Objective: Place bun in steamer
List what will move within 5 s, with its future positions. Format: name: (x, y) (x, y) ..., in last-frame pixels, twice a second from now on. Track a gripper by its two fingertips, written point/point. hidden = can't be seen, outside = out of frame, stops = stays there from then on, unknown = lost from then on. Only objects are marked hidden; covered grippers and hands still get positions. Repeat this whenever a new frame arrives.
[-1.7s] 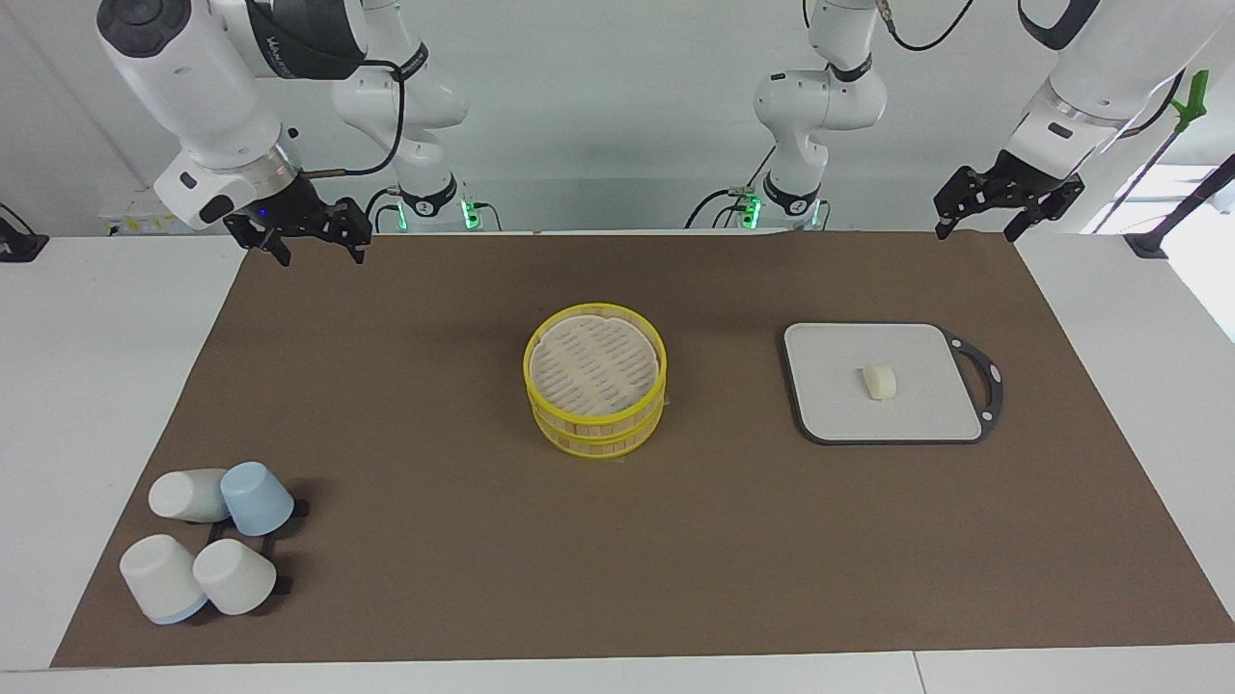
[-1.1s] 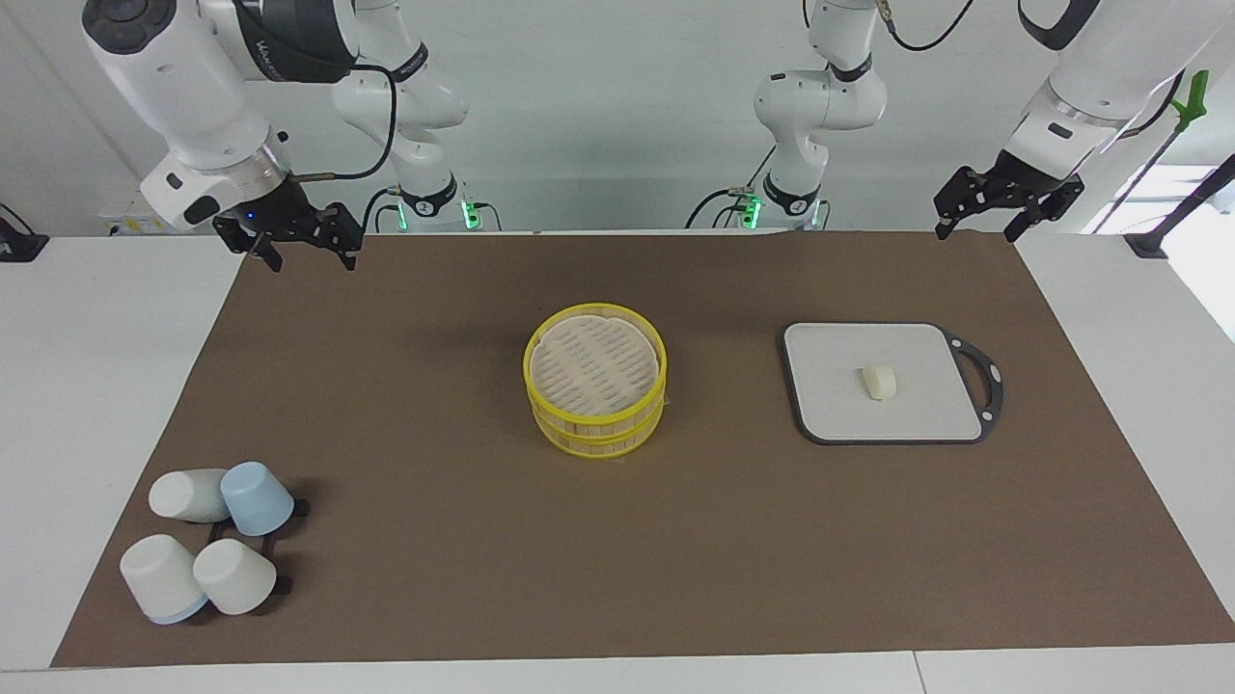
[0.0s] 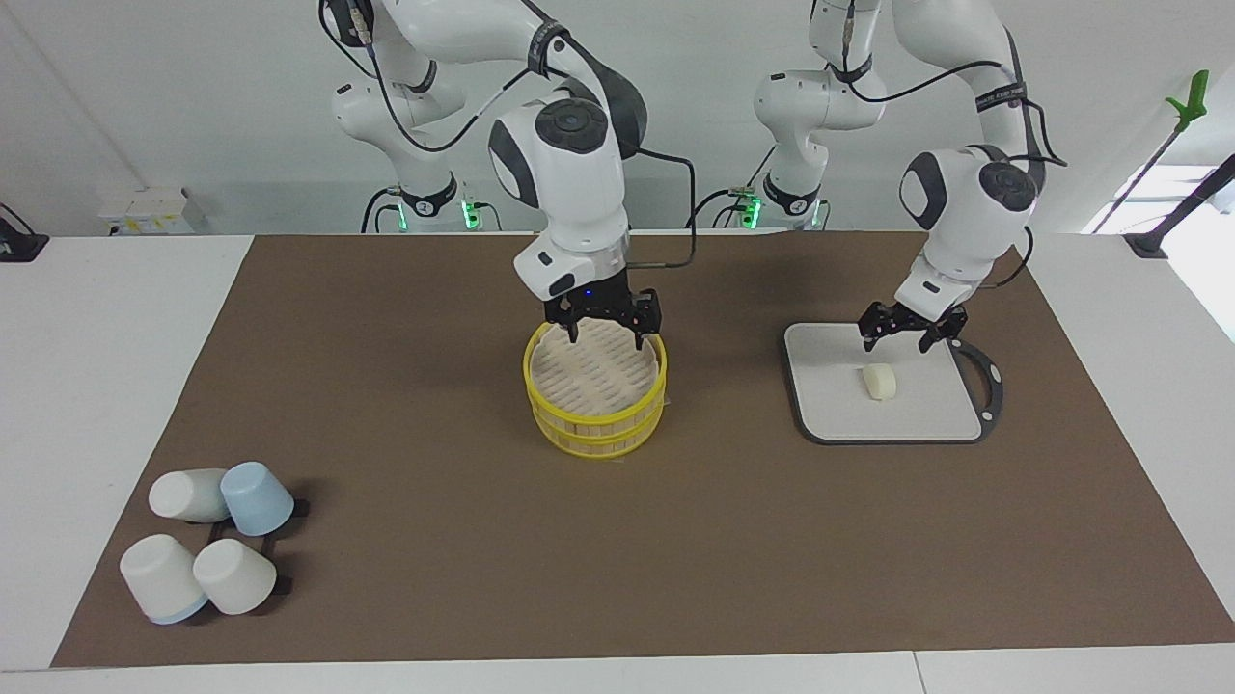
yellow-rimmed bamboo steamer lid: (594, 370) (594, 370) (594, 370) (594, 370) (594, 370) (594, 370) (593, 369) (565, 350) (438, 313) (308, 298) (287, 328)
small white bun: (878, 382) (879, 383) (880, 384) (880, 386) (892, 380) (896, 372) (888, 370) (873, 371) (766, 366) (643, 365) (609, 375)
robot's left gripper: (872, 345)/(923, 346) (861, 376)/(911, 376) (855, 386)/(901, 386) (871, 384)/(883, 385) (885, 378)/(889, 379) (892, 369)/(898, 369) (882, 368)/(889, 368) (870, 370)/(877, 369) (789, 369)/(796, 368) (631, 363)/(637, 362) (595, 380)/(608, 378)
robot's right gripper: (577, 340)/(637, 347) (638, 378)/(693, 388) (647, 367)/(703, 377) (640, 361)/(694, 371) (633, 356)/(684, 362) (637, 361)/(673, 364) (659, 363)/(664, 363) (641, 351)/(646, 351) (530, 304)/(536, 304) (394, 282)/(400, 282) (378, 311)/(384, 311)

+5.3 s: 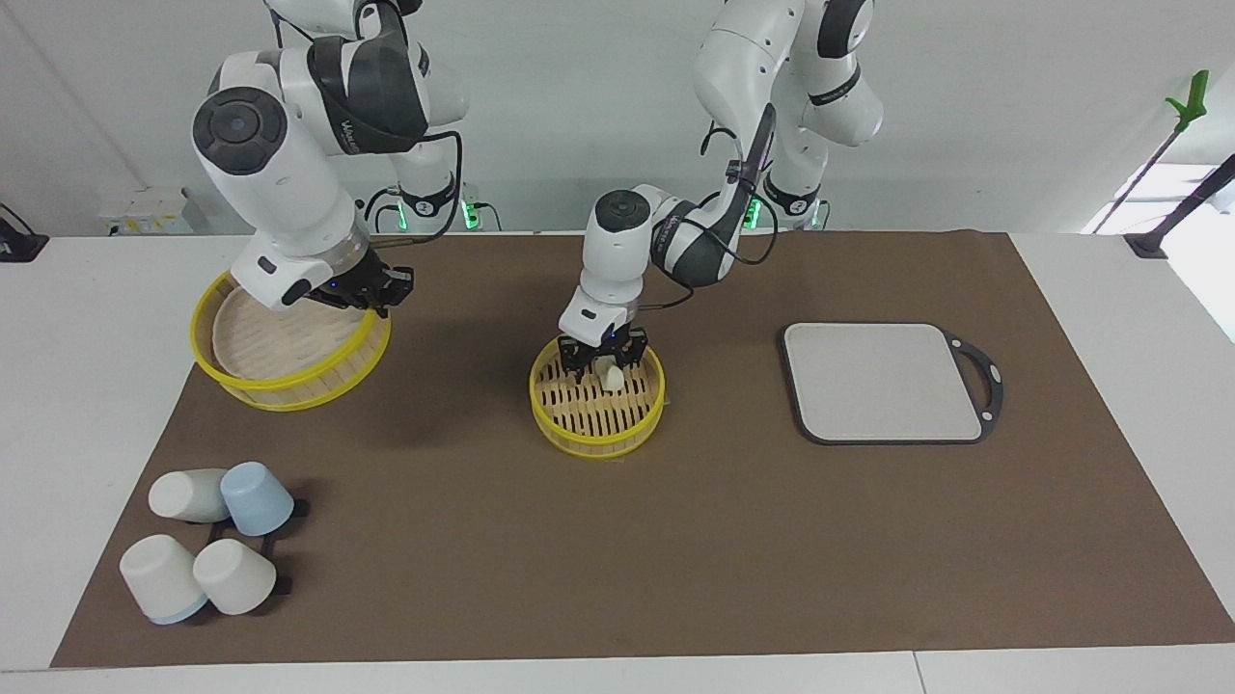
yellow-rimmed bamboo steamer lid: (291, 334) (293, 334) (287, 341) (354, 352) (444, 354) (531, 334) (538, 344) (551, 357) (574, 364) (591, 368) (599, 369)
robot's left gripper: (577, 381)/(615, 376) (573, 380)/(621, 372) (660, 345)/(712, 335) (867, 291)/(922, 284) (937, 269)/(995, 268) (946, 252)/(1008, 250) (955, 247)/(1020, 246) stops
robot's right gripper: (378, 315)/(385, 314) (380, 315)/(386, 314) (373, 315)/(379, 314) (444, 317)/(450, 315) (527, 334)/(533, 333) (597, 312)/(602, 311) (602, 327)/(607, 326) (613, 337)/(618, 336) (638, 348)/(643, 348) (652, 357)/(657, 356) (661, 356)/(666, 355)

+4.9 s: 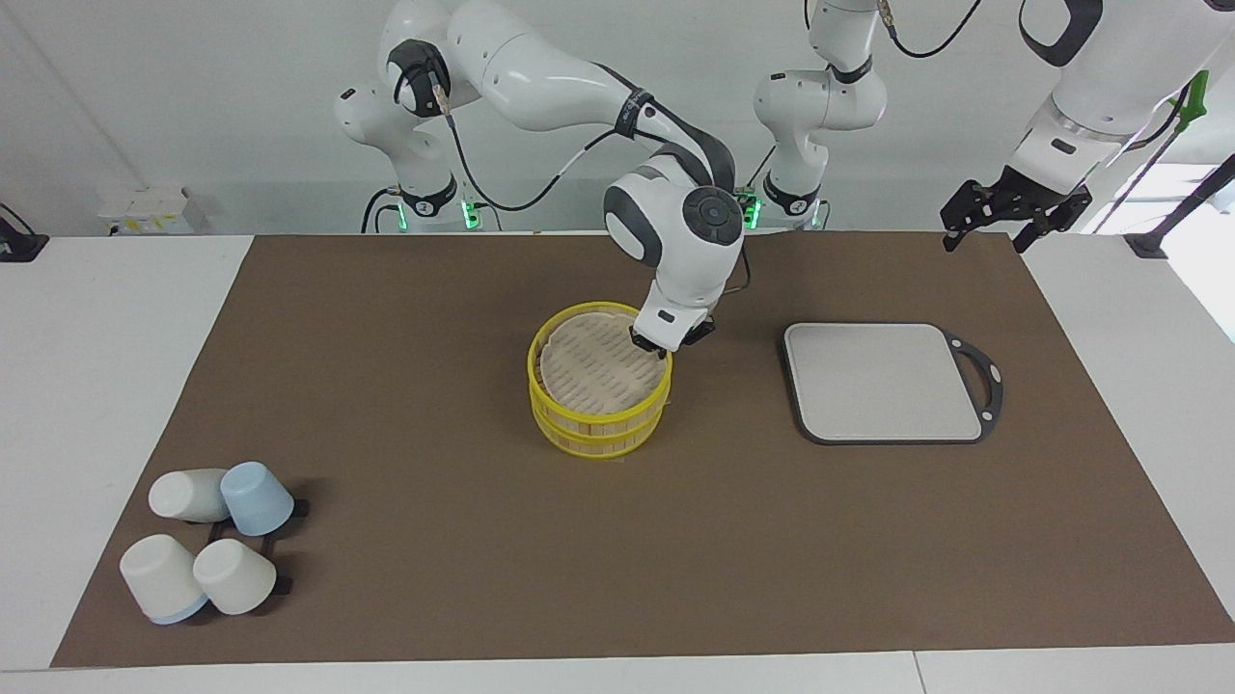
robot's right gripper: (661, 356)/(666, 355) (656, 360)/(661, 359) (660, 361)/(665, 360) (664, 362)/(669, 361) (662, 363)/(667, 362) (660, 362)/(665, 362) (659, 362)/(663, 361) (658, 362)/(663, 361) (638, 364)/(679, 359) (604, 347)/(663, 342) (431, 302)/(500, 308)

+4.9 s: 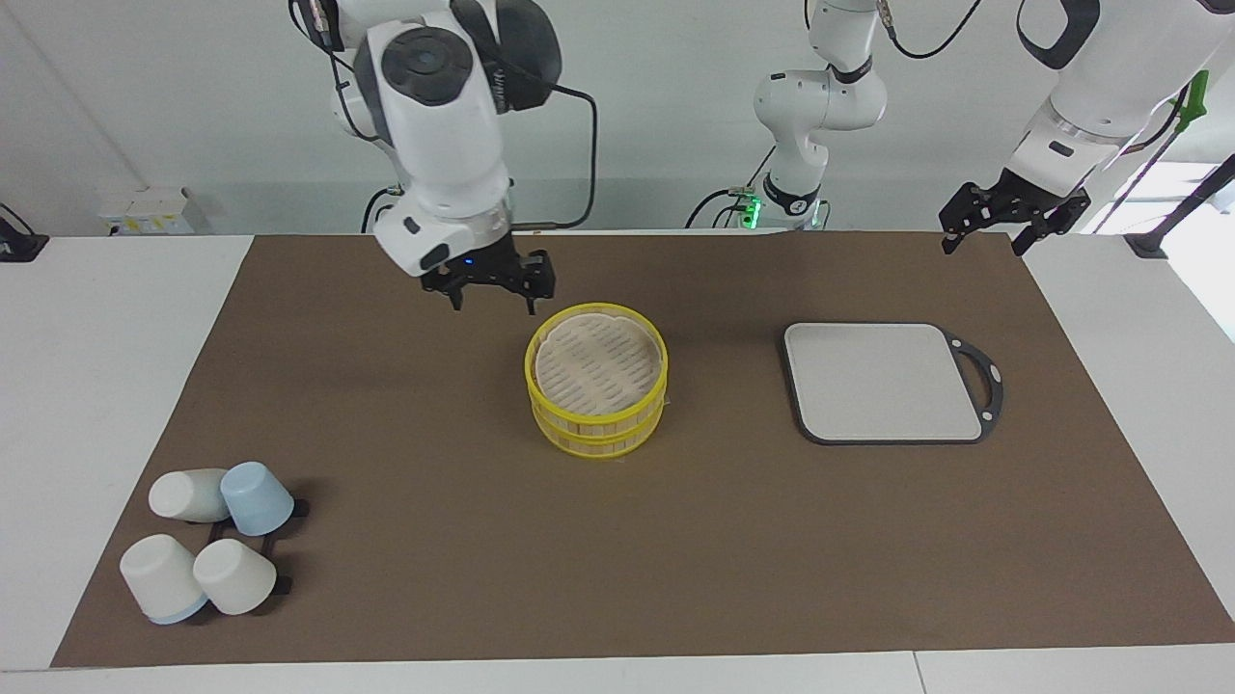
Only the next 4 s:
robot's right gripper: (462, 306)/(530, 311) (312, 299)/(381, 309) (273, 256)/(341, 270) (236, 212)/(301, 230) (262, 234)/(332, 242) (260, 273)/(330, 279) (298, 286)/(369, 289) stops

